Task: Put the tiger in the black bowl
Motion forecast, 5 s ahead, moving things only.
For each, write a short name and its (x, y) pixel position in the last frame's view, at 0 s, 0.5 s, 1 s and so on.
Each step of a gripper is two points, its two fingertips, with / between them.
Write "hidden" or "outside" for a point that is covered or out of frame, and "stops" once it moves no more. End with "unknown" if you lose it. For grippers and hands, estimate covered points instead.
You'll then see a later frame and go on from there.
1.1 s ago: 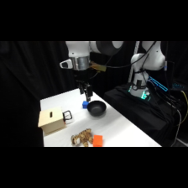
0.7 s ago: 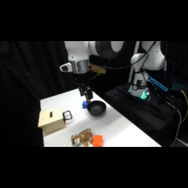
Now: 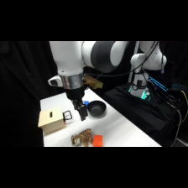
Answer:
plush tiger: (82, 137) (82, 137) (82, 137) (82, 137) (81, 137) (80, 136) (80, 126) (86, 110) (91, 100) (94, 98) (95, 100)
robot gripper: (83, 120)/(76, 110) (77, 134)/(71, 124) (79, 141)/(74, 132) (82, 143)/(79, 135) (83, 142)/(80, 136) (81, 141)/(79, 136) (81, 129)/(79, 125) (86, 112)/(85, 109) (91, 102)/(90, 100) (94, 100)/(93, 98) (95, 102)/(94, 100)

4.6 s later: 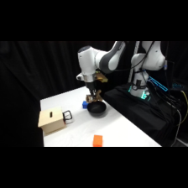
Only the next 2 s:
plush tiger: (94, 98) (95, 101) (96, 104) (97, 106) (98, 108)
robot gripper: (95, 100)/(93, 98) (96, 103)/(94, 100) (96, 104)/(94, 101) (97, 103)/(94, 98) (98, 103)/(93, 97)

